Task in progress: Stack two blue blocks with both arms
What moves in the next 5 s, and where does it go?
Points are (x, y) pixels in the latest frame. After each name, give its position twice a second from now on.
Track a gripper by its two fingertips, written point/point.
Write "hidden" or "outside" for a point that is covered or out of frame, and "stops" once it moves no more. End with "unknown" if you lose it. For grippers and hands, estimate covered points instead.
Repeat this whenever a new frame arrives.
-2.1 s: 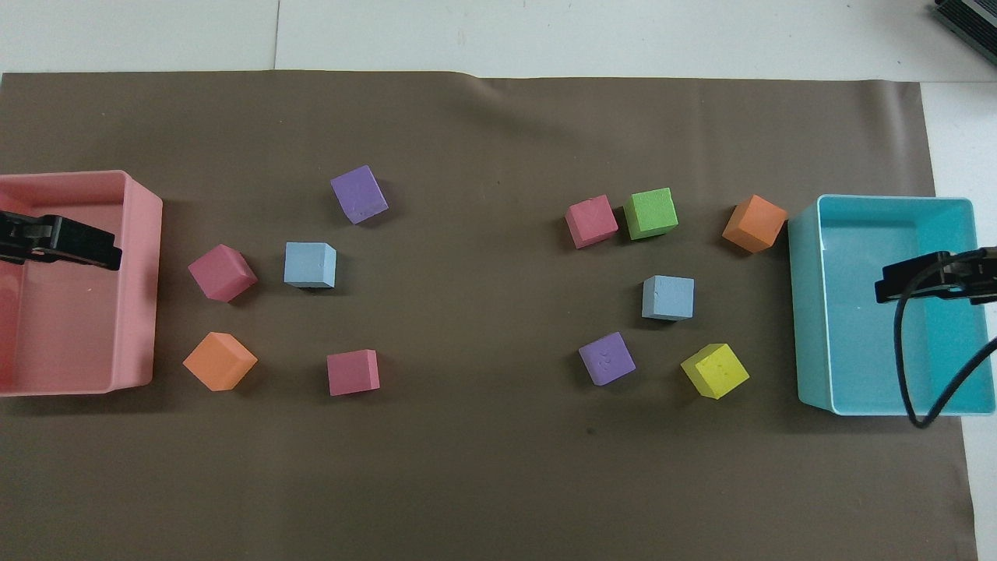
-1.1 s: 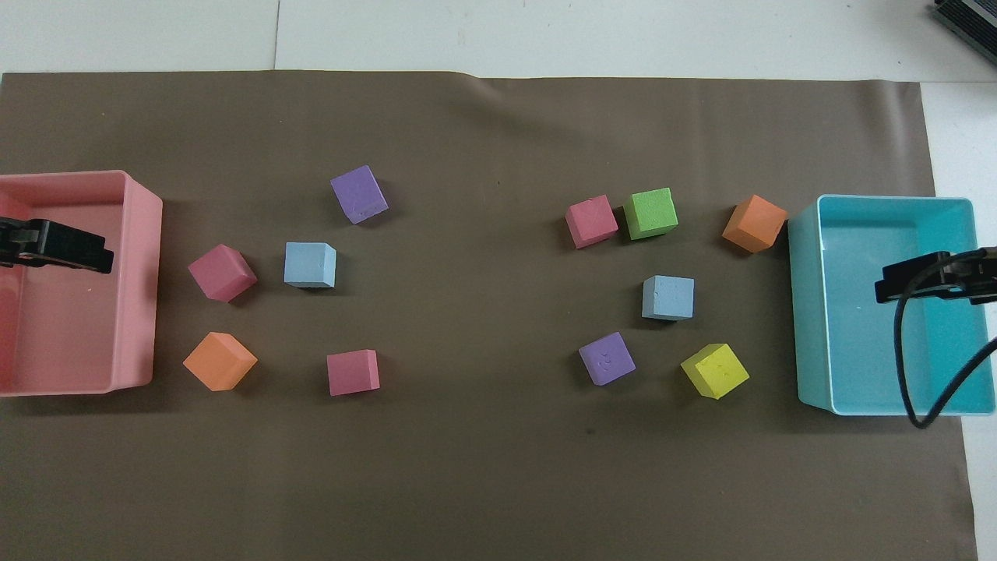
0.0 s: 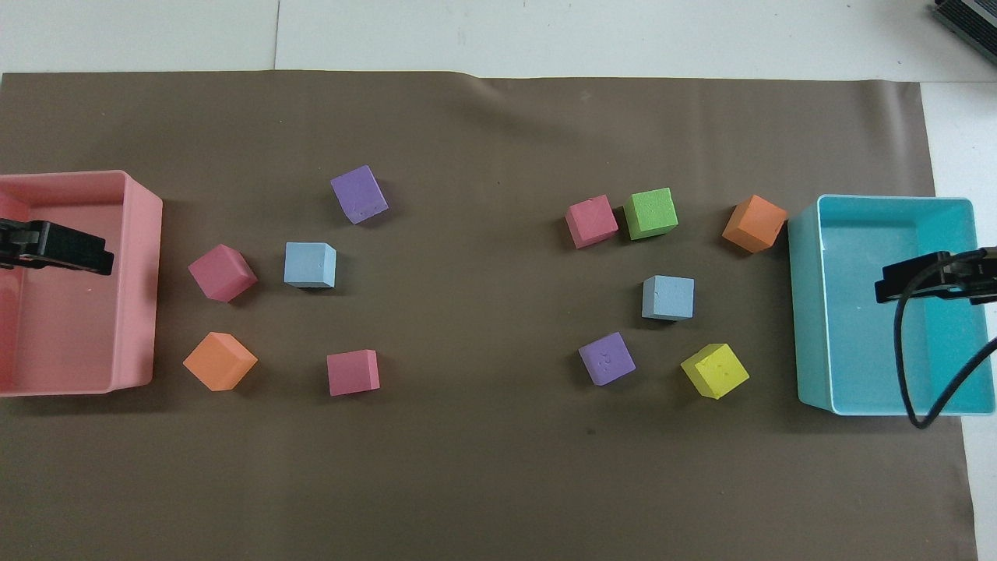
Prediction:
robot's left gripper: (116, 259)/(27, 255) (116, 260)/(27, 255) (116, 260)/(27, 255) (116, 260)/(27, 255) (116, 260)/(27, 255) (117, 260)/(28, 255) (122, 253)/(33, 247) (147, 242)/(60, 233) (208, 213)/(127, 207) (238, 196)/(163, 190) (270, 198)/(201, 192)
robot's right gripper: (971, 293)/(884, 292) (971, 293)/(884, 292) (971, 293)/(884, 292) (982, 297)/(894, 294) (983, 297)/(895, 294) (980, 297)/(893, 294) (948, 289)/(865, 288) (850, 270)/(778, 275) (777, 279)/(714, 281) (738, 292)/(681, 293) (706, 302)/(653, 303)

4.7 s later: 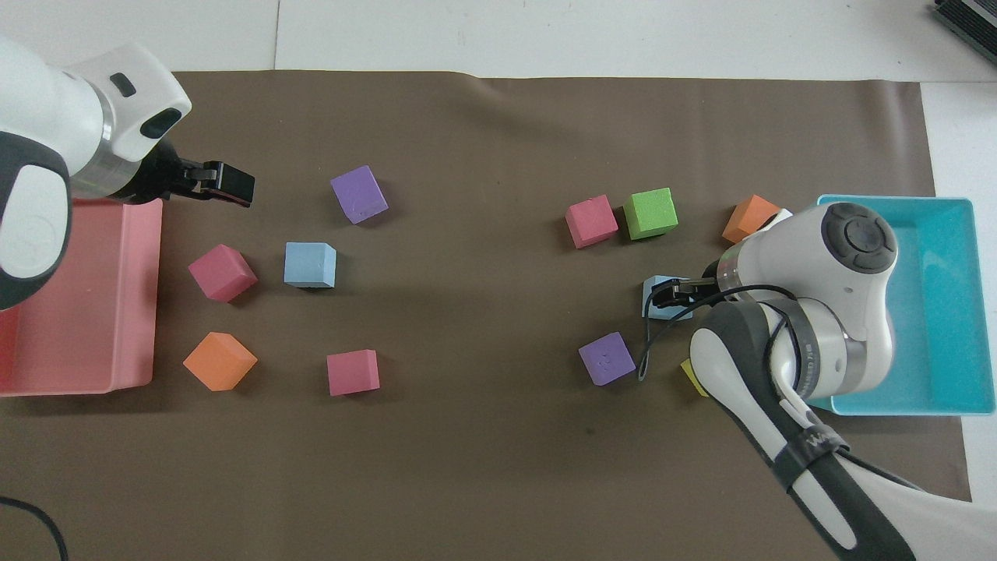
light blue block: (668, 298) (668, 298) (668, 298) (671, 298) (671, 295) (678, 277) (647, 256) (574, 259) (496, 288) (489, 307) hidden
robot's left gripper: (255, 194)/(183, 188) (287, 207)/(220, 200) (313, 225)/(252, 218) (326, 234)/(267, 228) (327, 237)/(268, 231) (325, 240)/(267, 234) (332, 249)/(277, 243) (335, 260)/(280, 255) (336, 260)/(283, 255) (346, 270)/(296, 264) (345, 270)/(312, 266)
robot's right gripper: (718, 299)/(664, 299) (705, 305)/(652, 307) (702, 314)/(650, 317) (693, 314)/(652, 316) (689, 299)/(659, 301) (691, 285)/(661, 287) (610, 274)/(581, 275) (520, 298)/(493, 297) (505, 318)/(478, 317) (507, 329)/(481, 329) (503, 337)/(477, 338)

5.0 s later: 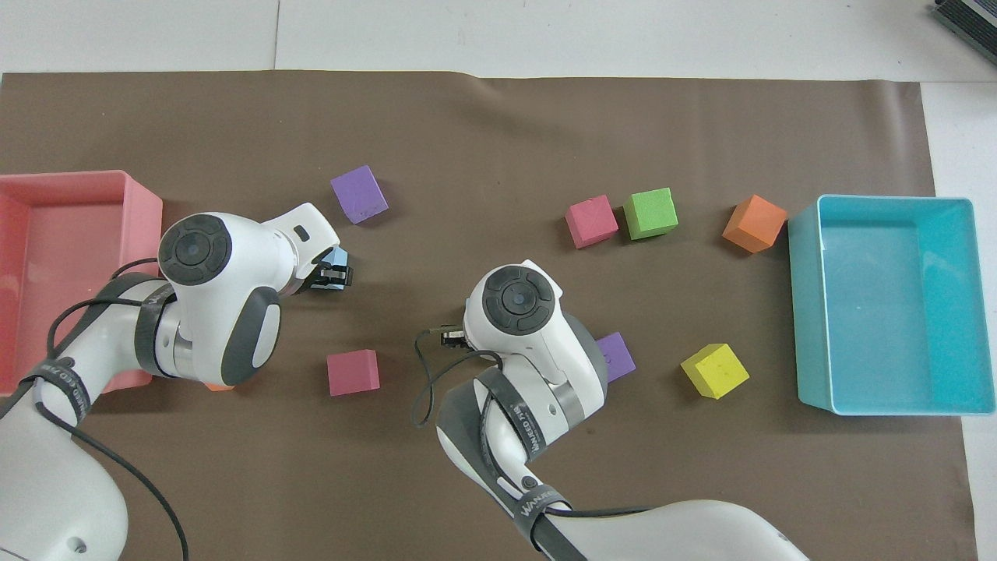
light blue block: (322, 268) (319, 258) (333, 242) hidden hidden hidden hidden hidden hidden hidden hidden
robot's left gripper: (345, 270)/(312, 266) (338, 255)/(304, 252) (335, 235)/(299, 233) (420, 251)/(383, 250) (476, 280)/(439, 280) (505, 308)/(467, 307) (511, 321)/(474, 320) (511, 321)/(474, 321) (512, 320)/(475, 319) (517, 320)/(472, 319) (525, 319)/(467, 317)
robot's right gripper: (503, 337)/(477, 338) (519, 331)/(465, 332) (545, 303)/(489, 297) (562, 286)/(509, 280) (568, 291)/(545, 292) (549, 311)/(549, 311) (544, 318)/(543, 318) (536, 322)/(535, 322) stops

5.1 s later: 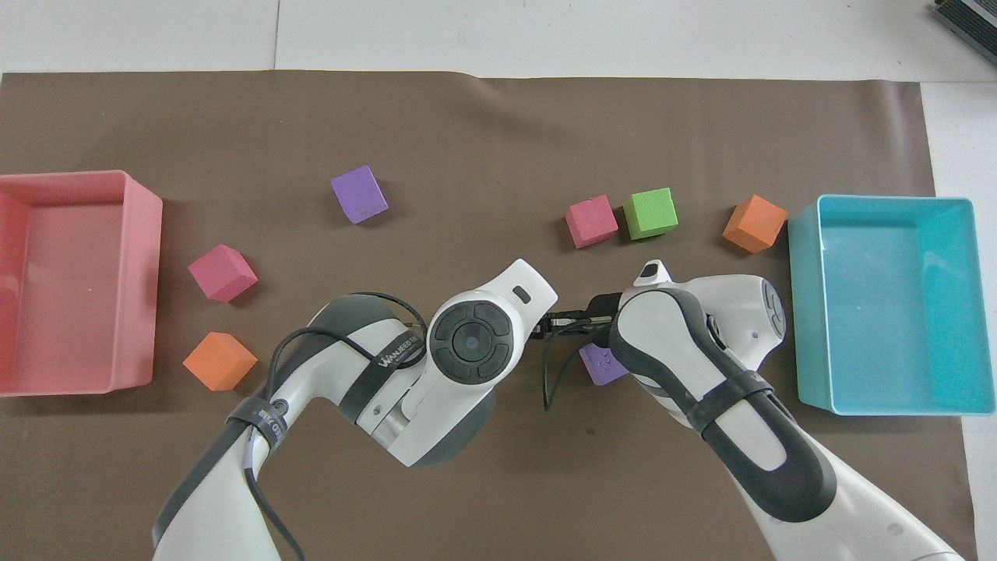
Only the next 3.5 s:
robot's left gripper: (526, 319)/(468, 315) (523, 306)/(460, 303) (416, 304)/(346, 296) (259, 264)/(183, 257) (131, 212)/(36, 208) (124, 230)/(31, 226) (120, 251)/(28, 247) (118, 264)/(28, 259)
robot's right gripper: (536, 324)/(536, 324) (535, 323)/(535, 323) (548, 314)/(548, 315) (593, 299)/(583, 302) (701, 274)/(649, 288) (806, 266)/(745, 280) (868, 263)/(796, 271) (957, 301)/(871, 303)

